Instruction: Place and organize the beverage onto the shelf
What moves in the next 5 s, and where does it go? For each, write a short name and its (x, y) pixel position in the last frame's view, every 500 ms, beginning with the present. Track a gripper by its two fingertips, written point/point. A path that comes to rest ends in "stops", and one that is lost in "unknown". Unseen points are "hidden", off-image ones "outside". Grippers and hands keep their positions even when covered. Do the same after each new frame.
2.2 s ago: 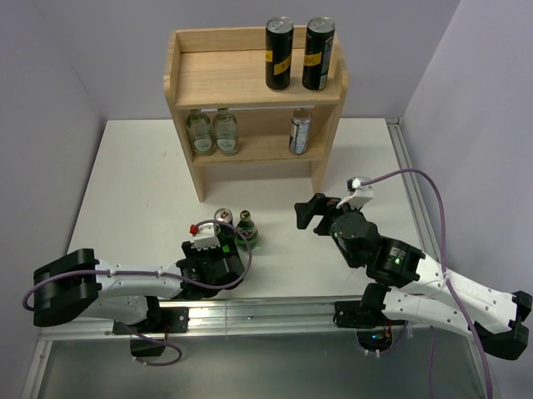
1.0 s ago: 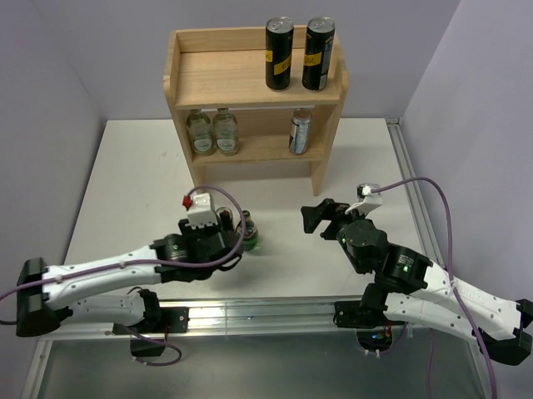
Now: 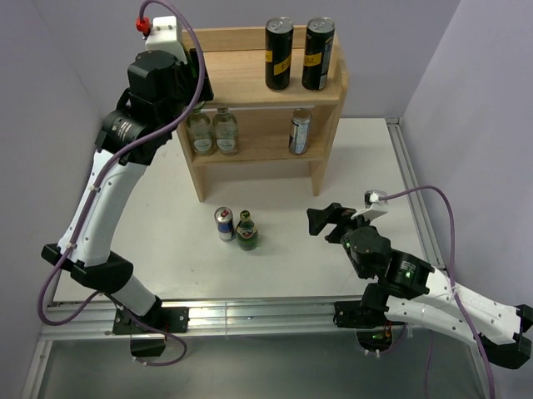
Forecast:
green glass bottle: (186, 71) (191, 61) (195, 56) stops
robot's left gripper: (174, 78)/(205, 75) (181, 68)/(209, 64) (186, 61)/(214, 59) (188, 64)/(221, 62) (190, 81)/(226, 81) (168, 100)/(206, 97) (208, 219)/(236, 225) (233, 255)/(259, 263) (237, 234)/(265, 236) (240, 223)/(268, 224) (245, 218)/(270, 218)
robot's right gripper: (309, 209)/(335, 213) (308, 210)/(335, 214) (307, 211)/(333, 215) (308, 212)/(335, 216) (310, 212)/(335, 217) (311, 212)/(336, 218) (308, 216)/(334, 221) (309, 217)/(334, 222) (309, 220)/(335, 225) stops

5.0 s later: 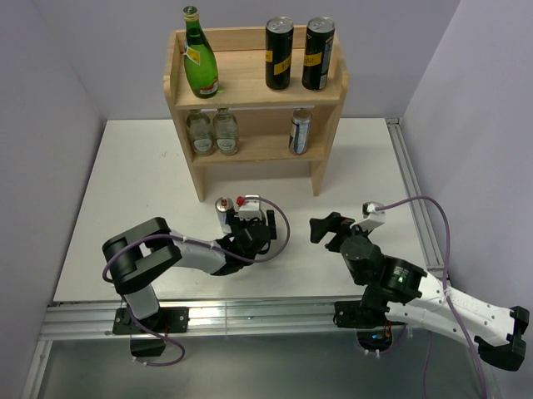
green glass bottle: (199, 55) (199, 55) (199, 55) (199, 55) (199, 55) (198, 55) (192, 54) (185, 53) stops
robot's left gripper: (245, 217)/(270, 218) (245, 217)/(266, 218) (250, 178)/(276, 181) (223, 95)/(256, 95) (222, 85)/(254, 87) (219, 71)/(250, 70) (215, 63)/(244, 61) (207, 61)/(236, 57) (210, 72)/(244, 69) (206, 94)/(242, 89) (181, 174)/(217, 171)
robot's right gripper: (312, 220)/(337, 225) (314, 220)/(338, 226) (314, 220)/(338, 226) (313, 220)/(338, 225) (313, 220)/(338, 226) (310, 220)/(335, 225) (308, 220)/(334, 225) (308, 221)/(333, 226) (308, 221)/(334, 226) (309, 221)/(334, 226) (259, 247)/(281, 238)

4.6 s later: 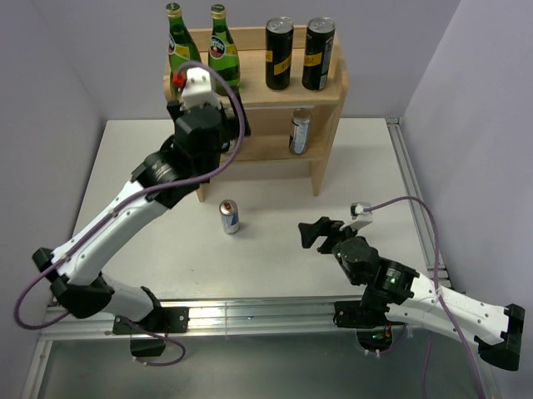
blue and silver can: (229, 216) (229, 216) (227, 215) (229, 214) (244, 209) (269, 167) (275, 147) (280, 131) (283, 130) stops
blue and silver can: (300, 131) (300, 131) (300, 131) (300, 131) (300, 131) (300, 131) (301, 131) (302, 130) (308, 130) stops
robot's left gripper: (202, 115)/(240, 109) (168, 191)/(203, 187) (166, 207)/(200, 204) stops
robot's right gripper: (300, 224)/(324, 226) (244, 248)/(265, 237) (212, 223)/(236, 214) (216, 218)/(236, 211) (234, 215)/(250, 210) (255, 168)/(275, 166) (268, 141)/(287, 140) (270, 132)/(289, 132) (276, 131)/(295, 132) (273, 130)/(299, 132) (271, 137)/(299, 139)

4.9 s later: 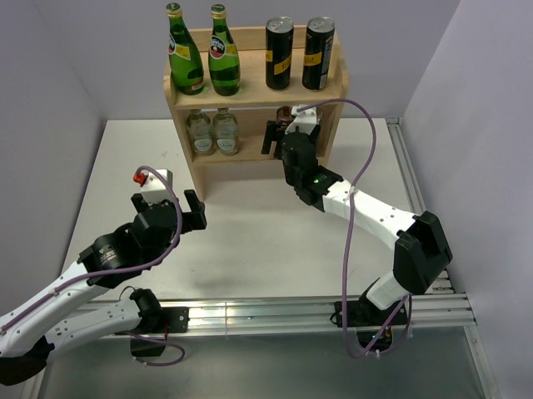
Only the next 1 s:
robot's right gripper: (270, 133)/(298, 135) (270, 174)/(299, 174) (321, 176)/(348, 179)

